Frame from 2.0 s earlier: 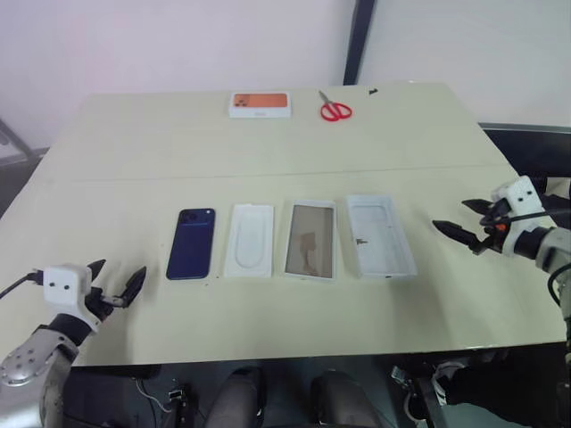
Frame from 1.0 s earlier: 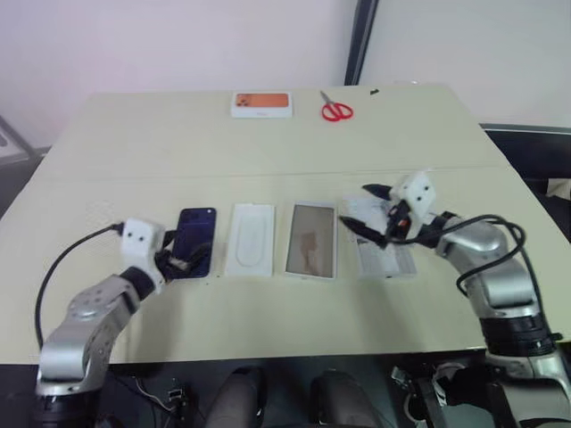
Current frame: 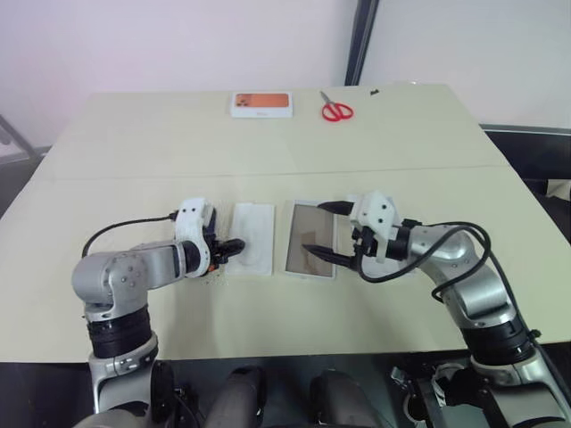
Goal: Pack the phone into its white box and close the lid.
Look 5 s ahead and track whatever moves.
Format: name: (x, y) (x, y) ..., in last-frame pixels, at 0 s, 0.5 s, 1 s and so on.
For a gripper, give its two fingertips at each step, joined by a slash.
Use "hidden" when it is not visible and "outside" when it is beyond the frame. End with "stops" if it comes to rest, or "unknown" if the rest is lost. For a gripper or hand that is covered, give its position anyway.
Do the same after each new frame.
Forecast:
white insert tray: (250, 240) (249, 237) (266, 207) (314, 224) (313, 235) (311, 235) (312, 238) (311, 239) (308, 240) (304, 241) (286, 244)
white box base: (311, 240) (311, 240) (316, 240) (315, 240) (313, 240) (311, 240) (311, 240) (311, 240) (308, 241) (304, 243) (286, 246)
left gripper: (244, 243)/(241, 249) (236, 242)/(235, 253) (251, 211)/(246, 222) (298, 224)/(294, 235) (295, 222)/(291, 229) (220, 218)/(247, 243) (227, 236)/(251, 267) (216, 230)/(242, 256) (221, 245)/(243, 275) (231, 264)/(249, 300) (224, 261)/(244, 296)
right gripper: (317, 206)/(302, 245) (318, 214)/(305, 255) (336, 207)/(322, 246) (360, 203)/(343, 241) (348, 201)/(333, 235) (317, 206)/(319, 211) (304, 223)/(306, 226) (317, 212)/(318, 216) (313, 252)/(313, 256) (308, 276)/(308, 282) (288, 280)/(288, 285)

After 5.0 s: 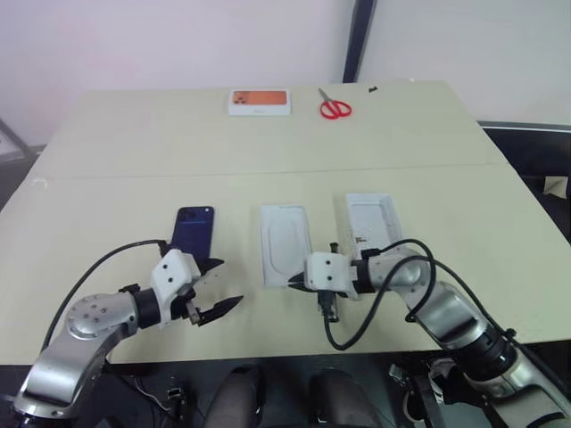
dark blue phone: (190, 242) (190, 242) (190, 242) (191, 242) (198, 240) (199, 236) (198, 235) (201, 231) (229, 235) (261, 241) (282, 244)
left gripper: (224, 261)/(244, 296) (184, 246)/(212, 266) (171, 241)/(167, 248) (199, 237)/(180, 249) (205, 237)/(186, 251) (210, 235)/(195, 251) (207, 241)/(198, 251) (201, 236)/(197, 245) (230, 237)/(223, 248) (266, 238)/(255, 251) (288, 240)/(273, 253)
right gripper: (288, 280)/(288, 285) (278, 238)/(277, 255) (227, 234)/(227, 241) (211, 241)/(211, 246) (217, 239)/(217, 244) (218, 239)/(218, 244) (217, 241)/(217, 246) (222, 232)/(222, 237) (262, 230)/(262, 234) (291, 230)/(291, 234) (308, 231)/(308, 234)

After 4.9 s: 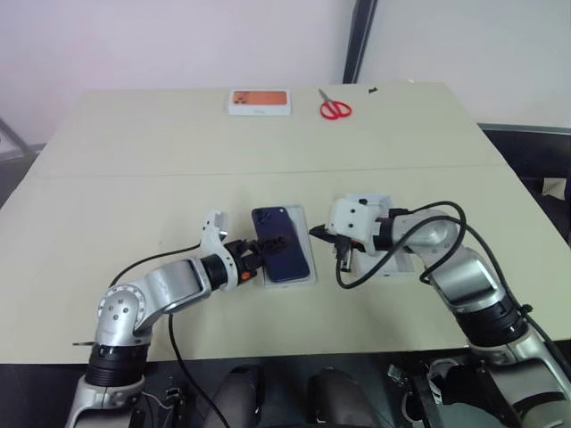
dark blue phone: (281, 244) (286, 243) (286, 244) (286, 244) (306, 246) (336, 257) stops
white box base: (288, 246) (288, 246) (288, 246) (288, 246) (307, 248) (337, 259) stops
white box lid with blue phone picture: (380, 235) (380, 235) (380, 235) (380, 235) (387, 237) (394, 233) (393, 231) (390, 230) (386, 228) (341, 238) (288, 256)
left gripper: (286, 240)/(272, 254) (295, 240)/(275, 250) (243, 229)/(237, 237) (258, 248)/(256, 252) (280, 251)/(280, 255) (311, 263)/(311, 266) (303, 268)/(303, 271) (285, 270)/(285, 273) (268, 272)/(267, 275) (259, 253)/(259, 256) (250, 230)/(250, 233)
right gripper: (309, 231)/(309, 234) (306, 233)/(306, 235) (310, 229)/(310, 232) (313, 239)/(313, 242) (329, 246)/(329, 249) (358, 256)/(358, 260) (366, 247)/(366, 256) (368, 233)/(369, 249) (370, 218)/(371, 241) (329, 231)/(333, 249) (276, 252)/(287, 264)

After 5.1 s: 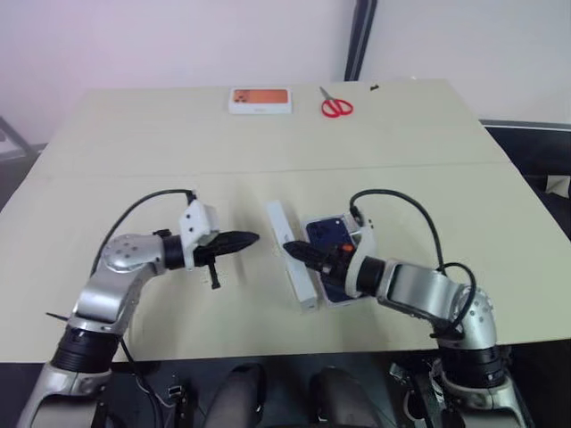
white box lid with blue phone picture: (294, 255) (319, 257) (323, 258) (327, 258) (335, 258) (342, 257) (342, 257) (342, 257) (344, 257) (346, 257) (348, 260)
left gripper: (260, 235)/(260, 238) (311, 246)/(311, 249) (274, 257)/(274, 259) (290, 265)/(290, 268) (309, 267)/(309, 270) (316, 265)/(316, 268) (317, 266)/(317, 268) (314, 264)/(314, 267) (311, 272)/(311, 275) (314, 232)/(314, 235) (325, 247)/(325, 250)
right gripper: (283, 245)/(295, 258) (371, 215)/(346, 228) (362, 226)/(357, 230) (355, 238)/(355, 241) (362, 246)/(362, 250) (370, 252)/(370, 255) (368, 262)/(368, 266) (368, 262)/(368, 266) (375, 252)/(375, 256) (373, 262)/(373, 265) (366, 286)/(366, 290)

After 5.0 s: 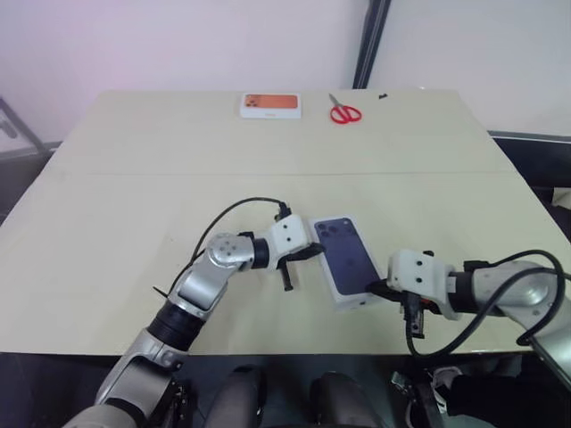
left gripper: (325, 247)/(325, 250) (319, 261)/(319, 264) (324, 257)/(324, 259) (321, 256)/(321, 258) (316, 261)/(316, 263) (319, 259)/(319, 261) (321, 259)/(321, 262) (320, 261)/(320, 264) (328, 254)/(328, 257) (310, 263)/(310, 266) (255, 255)/(255, 258)
right gripper: (366, 286)/(366, 290) (371, 291)/(371, 294) (369, 292)/(369, 295) (372, 284)/(372, 287) (383, 255)/(383, 259) (377, 259)/(377, 262) (380, 276)/(380, 280) (378, 281)/(378, 285) (368, 291)/(368, 295) (358, 298)/(358, 301) (362, 241)/(362, 244)

